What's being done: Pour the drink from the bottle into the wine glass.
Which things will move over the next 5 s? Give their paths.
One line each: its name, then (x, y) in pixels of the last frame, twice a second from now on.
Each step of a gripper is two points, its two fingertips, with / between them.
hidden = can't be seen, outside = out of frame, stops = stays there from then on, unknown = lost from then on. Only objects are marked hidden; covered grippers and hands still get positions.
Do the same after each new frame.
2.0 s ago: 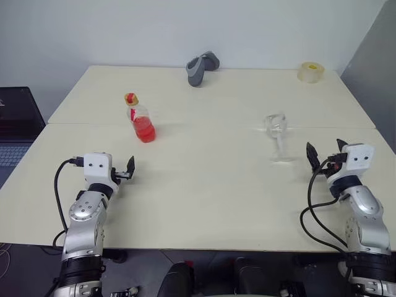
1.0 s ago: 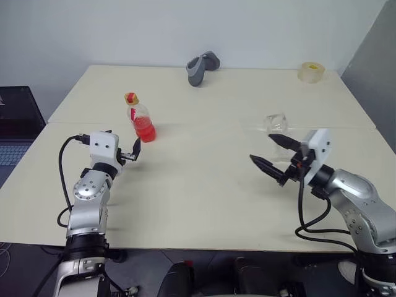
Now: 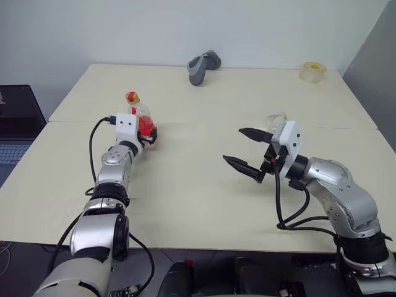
plastic bottle of red drink: (142, 119) (144, 120) (179, 142) (218, 169) (220, 172) (220, 175) (222, 178) (225, 170) (228, 165) (225, 168) (225, 181)
yellow bottle cap with red stripe: (132, 97) (136, 98) (177, 120) (222, 149) (226, 153) (226, 157) (229, 163) (230, 150) (232, 144) (230, 148) (230, 159)
left gripper: (131, 120)/(155, 126) (134, 116)/(153, 120) (175, 136)/(189, 144) (220, 162)/(229, 176) (222, 165)/(232, 179) (222, 168)/(230, 183) (224, 172)/(230, 186) (225, 161)/(235, 176) (227, 158)/(236, 172) (226, 160)/(235, 174) (228, 173)/(235, 187)
right gripper: (222, 155)/(238, 130) (221, 155)/(237, 130) (224, 157)/(239, 130) (225, 161)/(238, 135) (218, 158)/(228, 140) (219, 163)/(221, 148) (224, 170)/(222, 155) (218, 150)/(239, 129) (218, 147)/(242, 130) (221, 148)/(230, 140) (224, 165)/(224, 152)

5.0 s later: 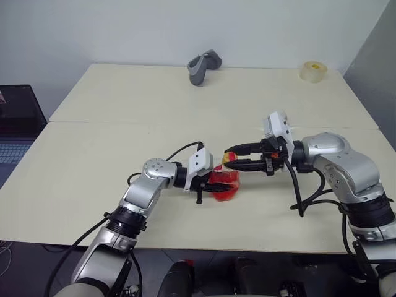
plastic bottle of red drink: (225, 181) (231, 178) (236, 176) (235, 175) stops
yellow bottle cap with red stripe: (230, 159) (236, 156) (241, 154) (240, 153) stops
left gripper: (228, 173)/(235, 187) (233, 171)/(240, 185) (237, 168)/(245, 183) (236, 168)/(244, 182) stops
right gripper: (224, 165)/(224, 152) (223, 157)/(234, 141) (226, 155)/(246, 135) (226, 153)/(245, 133) (225, 152)/(244, 131) (251, 167)/(269, 147) (227, 152)/(246, 131) (228, 156)/(246, 134) (230, 159)/(247, 137) (232, 163)/(249, 140) (229, 161)/(243, 144)

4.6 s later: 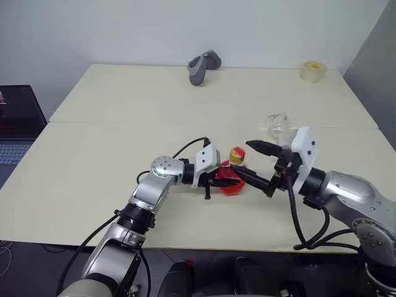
plastic bottle of red drink: (233, 174) (232, 174) (232, 174) (232, 172) (233, 169) (233, 169) (233, 170) (233, 171) (225, 159) (214, 144) (197, 128)
yellow bottle cap with red stripe: (238, 153) (237, 153) (237, 152) (237, 148) (237, 145) (238, 143) hidden hidden hidden (170, 233) hidden
left gripper: (234, 167)/(241, 181) (234, 167)/(241, 181) (233, 167)/(241, 180) (233, 164)/(241, 178) (233, 162)/(242, 176) (233, 162)/(242, 176) (233, 163)/(242, 177) (233, 163)/(241, 178) (224, 152)/(234, 165) (211, 138)/(224, 149) (190, 123)/(205, 130)
right gripper: (230, 165)/(246, 142) (229, 160)/(242, 144) (228, 156)/(239, 145) (227, 152)/(239, 143) (227, 148)/(240, 140) (228, 144)/(239, 137) (228, 138)/(235, 133) (229, 132)/(231, 129) (235, 149)/(237, 146) (238, 161)/(239, 158) (232, 164)/(235, 159)

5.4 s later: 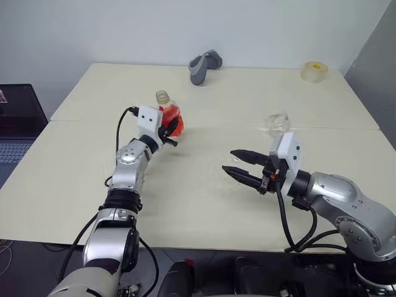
plastic bottle of red drink: (170, 116) (140, 121) (134, 124) (134, 123) (134, 124) (134, 124) (133, 125) stops
clear wine glass: (279, 136) (279, 136) (279, 136) (279, 136) (280, 136) (280, 136) (279, 136) (276, 135) (270, 133) (256, 130) (227, 113)
left gripper: (161, 113)/(178, 118) (128, 118)/(147, 120) (124, 123)/(142, 125) (138, 124)/(160, 132) (161, 127)/(180, 140) (184, 130)/(200, 149) (199, 136)/(211, 159) (209, 140)/(218, 165) (210, 140)/(219, 165) (206, 138)/(215, 162) (186, 133)/(200, 153)
right gripper: (222, 166)/(230, 152) (204, 181)/(216, 153) (201, 182)/(212, 153) (222, 167)/(232, 146) (246, 148)/(255, 136) (271, 129)/(278, 126) (272, 134)/(279, 130) (271, 140)/(278, 135) (271, 140)/(276, 135) (263, 137)/(267, 133) (225, 124)/(230, 123)

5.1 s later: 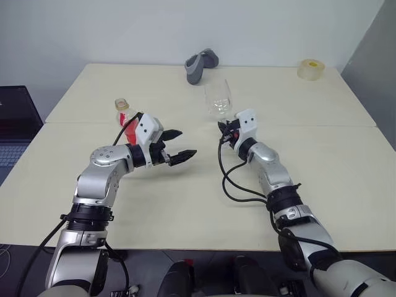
clear wine glass: (222, 110) (229, 119) (232, 128) (236, 134) (239, 135) stops
left gripper: (183, 132)/(197, 151) (186, 132)/(200, 150) (188, 135)/(202, 155) (192, 137)/(203, 159) (194, 135)/(206, 157) (193, 134)/(205, 158) (177, 132)/(193, 153) (132, 126)/(161, 134) (118, 135)/(147, 138) (110, 128)/(139, 131) (110, 121)/(138, 123)
right gripper: (218, 122)/(223, 121) (225, 131)/(232, 129) (223, 144)/(237, 139) (222, 156)/(242, 146) (227, 159)/(247, 148) (231, 170)/(250, 154) (226, 179)/(243, 158) (225, 191)/(238, 167) (225, 192)/(237, 166) (224, 189)/(236, 163) (222, 188)/(235, 162)

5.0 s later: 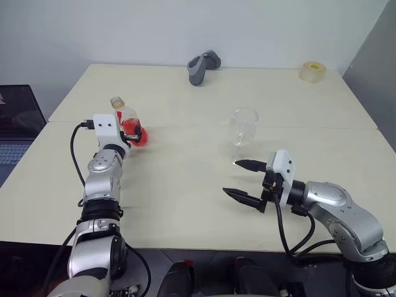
plastic bottle of red drink: (130, 123) (132, 123) (149, 121) (166, 114) (172, 110) (181, 110) (200, 104) (214, 98) (220, 90) (221, 85) (220, 83)
left gripper: (110, 121)/(138, 123) (119, 121)/(140, 123) (138, 119)/(158, 123) (156, 111)/(176, 118) (163, 108)/(183, 114) (173, 106)/(189, 114) (193, 99)/(206, 110) (205, 89)/(213, 103) (214, 81)/(216, 96) (218, 75)/(216, 90) (217, 73)/(213, 88)
right gripper: (222, 188)/(235, 162) (219, 184)/(233, 158) (219, 183)/(232, 157) (217, 183)/(231, 157) (217, 182)/(230, 155) (231, 173)/(246, 149) (246, 158)/(269, 137) (241, 148)/(266, 129) stops

